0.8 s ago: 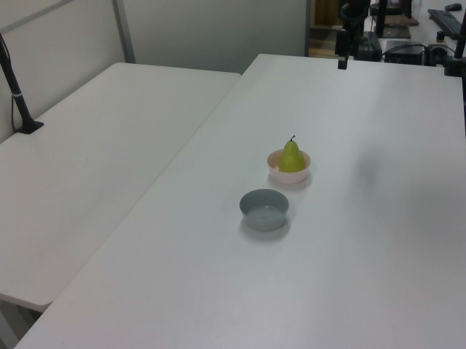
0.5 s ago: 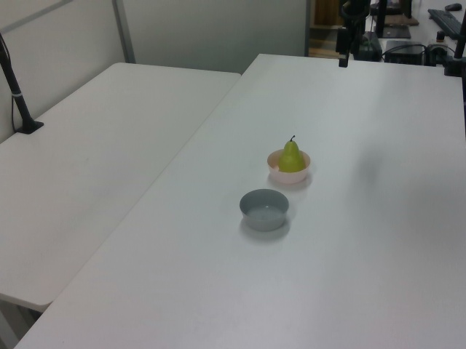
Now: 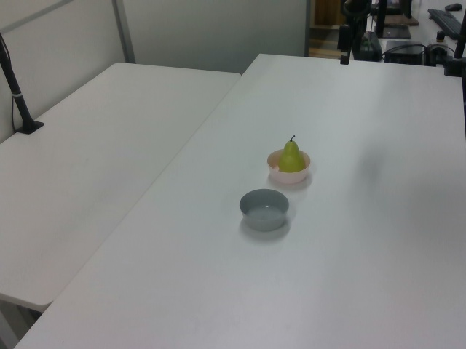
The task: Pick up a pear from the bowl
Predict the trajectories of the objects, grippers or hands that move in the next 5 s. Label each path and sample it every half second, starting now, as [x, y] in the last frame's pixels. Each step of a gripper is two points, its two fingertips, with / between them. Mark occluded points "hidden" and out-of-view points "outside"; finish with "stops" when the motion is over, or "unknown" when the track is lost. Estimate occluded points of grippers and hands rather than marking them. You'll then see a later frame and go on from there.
green pear: [291, 159] [291, 159] [291, 159] [291, 159] [291, 159] [291, 159] [291, 159] [287, 150] [293, 119] [311, 93] [317, 101]
gripper: [356, 52]/[345, 64] [354, 55]/[344, 68] [340, 77]/[333, 92] [324, 101]/[317, 118] [300, 132]/[293, 151] [292, 146]/[285, 167] [290, 151]/[285, 167] [288, 148]/[283, 164] [291, 107]/[283, 121] [313, 86]/[306, 98] [325, 89]/[317, 101]

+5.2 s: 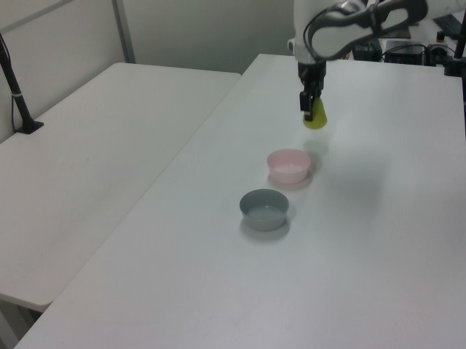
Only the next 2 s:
green pear: [315, 113] [313, 124] [312, 129] stops
gripper: [317, 107]/[310, 119] [313, 120]/[306, 133] [310, 109]/[301, 126] [330, 61]/[319, 75] [348, 56]/[339, 69]

